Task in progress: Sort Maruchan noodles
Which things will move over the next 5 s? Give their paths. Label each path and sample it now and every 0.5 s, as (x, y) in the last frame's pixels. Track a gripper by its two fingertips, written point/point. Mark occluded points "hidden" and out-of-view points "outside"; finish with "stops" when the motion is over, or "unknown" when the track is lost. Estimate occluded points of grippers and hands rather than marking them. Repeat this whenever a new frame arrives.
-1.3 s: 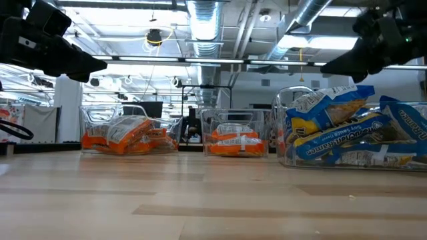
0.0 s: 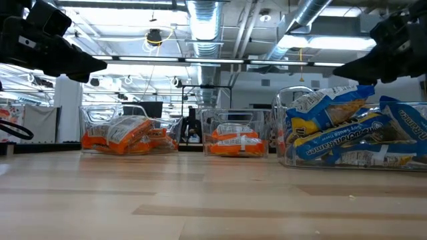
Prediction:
robot's right gripper: (336, 78)/(336, 79) (337, 80)/(337, 81) (338, 80)/(337, 82) (337, 74)/(336, 75) (334, 68)/(333, 69) stops

